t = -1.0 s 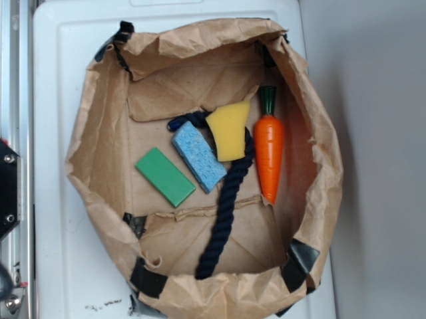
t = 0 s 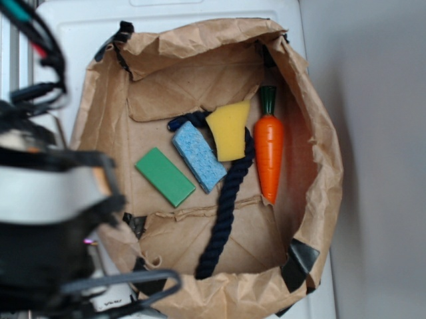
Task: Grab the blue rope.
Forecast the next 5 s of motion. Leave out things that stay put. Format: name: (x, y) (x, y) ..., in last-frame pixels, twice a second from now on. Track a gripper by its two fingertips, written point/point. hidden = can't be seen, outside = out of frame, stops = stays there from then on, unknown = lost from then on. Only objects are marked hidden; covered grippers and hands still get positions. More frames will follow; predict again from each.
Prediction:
dark blue rope: (230, 187) (230, 187) (230, 187) (230, 187) (230, 187) (230, 187) (230, 187) (233, 187) (225, 184) (208, 171) (198, 163)
green block: (165, 177) hidden hidden hidden (165, 177) hidden (165, 177) (160, 167) hidden hidden hidden
black robot gripper: (70, 216)/(103, 213) (157, 183)/(196, 184) (178, 161)/(218, 163) (192, 160)/(231, 163) (207, 172)/(244, 177) (210, 200)/(246, 208) (210, 213)/(243, 222) (219, 210)/(236, 215) (217, 187)/(234, 193) (213, 162)/(231, 168) (210, 148)/(229, 153)

